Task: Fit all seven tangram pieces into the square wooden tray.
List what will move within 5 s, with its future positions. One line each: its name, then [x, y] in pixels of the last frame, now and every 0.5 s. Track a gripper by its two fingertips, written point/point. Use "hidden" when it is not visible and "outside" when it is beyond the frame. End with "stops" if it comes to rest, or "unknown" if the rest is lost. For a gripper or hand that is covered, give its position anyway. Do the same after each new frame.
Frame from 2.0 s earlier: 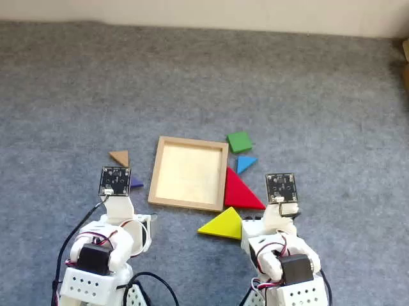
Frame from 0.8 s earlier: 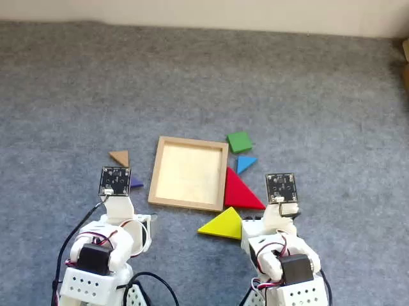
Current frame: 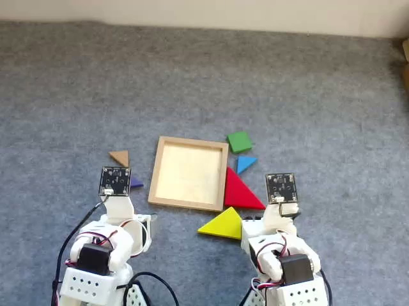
right gripper: [257, 218]/[263, 217] [257, 218]/[263, 217] [258, 218]/[264, 217] [270, 191]/[277, 191] [270, 174]/[278, 173] [241, 182]/[253, 177] [227, 197]/[247, 186] [227, 196]/[249, 184] [229, 195]/[252, 183] [234, 193]/[257, 183] [234, 196]/[256, 186]

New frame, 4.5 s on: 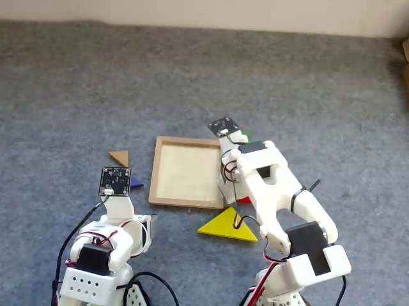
large red triangle: [243, 190] [245, 192] [246, 194] [248, 196] hidden hidden hidden [211, 169] [211, 168] [212, 171] [212, 173]
right gripper: [234, 193]/[257, 183] [234, 196]/[256, 186] [235, 200]/[255, 188] [238, 199]/[258, 189] [238, 191]/[258, 182] [223, 176]/[243, 169] [204, 166]/[224, 163] [197, 165]/[219, 164] [196, 164]/[219, 164] [197, 166]/[219, 166] [198, 168]/[221, 163]

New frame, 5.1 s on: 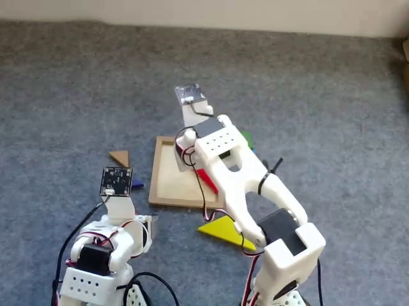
large yellow triangle: [229, 230] [229, 230] [229, 230] [229, 230] [229, 230] [229, 230] hidden [232, 229] [233, 221] [224, 187] [207, 180]
right gripper: [199, 168]/[221, 163] [203, 170]/[225, 165] [208, 172]/[229, 167] [221, 188]/[241, 177] [225, 213]/[244, 197] [223, 238]/[241, 217] [223, 240]/[240, 219] [225, 236]/[240, 219] [226, 228]/[241, 211] [215, 193]/[231, 177] [197, 188]/[215, 163]

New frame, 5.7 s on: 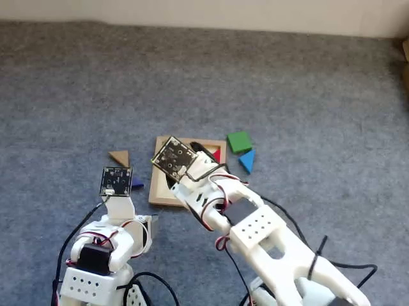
large yellow triangle: [183, 171] [191, 186] [192, 191] [191, 193] [191, 194] stops
right gripper: [171, 180]/[192, 144] [180, 191]/[200, 162] [184, 198]/[204, 168] [186, 201]/[209, 172] [188, 200]/[209, 175] [189, 199]/[208, 178] [187, 201]/[204, 181] [188, 192]/[204, 174] [191, 196]/[207, 180] [202, 193]/[218, 180] [219, 171]/[236, 162]

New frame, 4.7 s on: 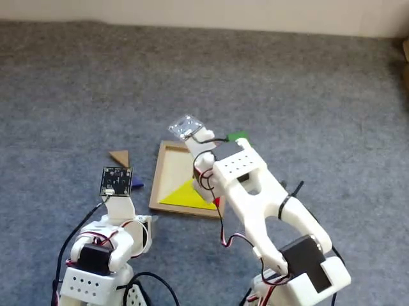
right gripper: [208, 188]/[225, 176] [226, 159]/[244, 152] [229, 137]/[251, 131] [231, 143]/[252, 138] [231, 147]/[253, 140] [232, 148]/[252, 141] [234, 148]/[253, 142] [220, 157]/[238, 149] [202, 167]/[219, 157] [187, 175]/[204, 164] [186, 175]/[205, 162]

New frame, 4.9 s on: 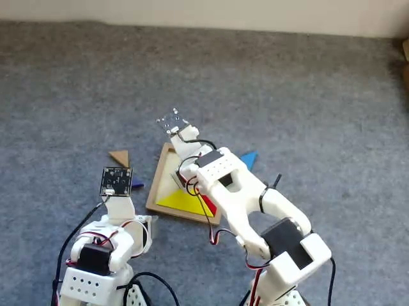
right gripper: [186, 175]/[204, 163] [187, 175]/[206, 162] [218, 160]/[239, 154] [239, 152]/[260, 151] [241, 152]/[262, 152] [239, 155]/[260, 155] [239, 159]/[259, 158] [241, 161]/[257, 159] [242, 162]/[256, 159] [238, 161]/[251, 156] [225, 163]/[236, 155]

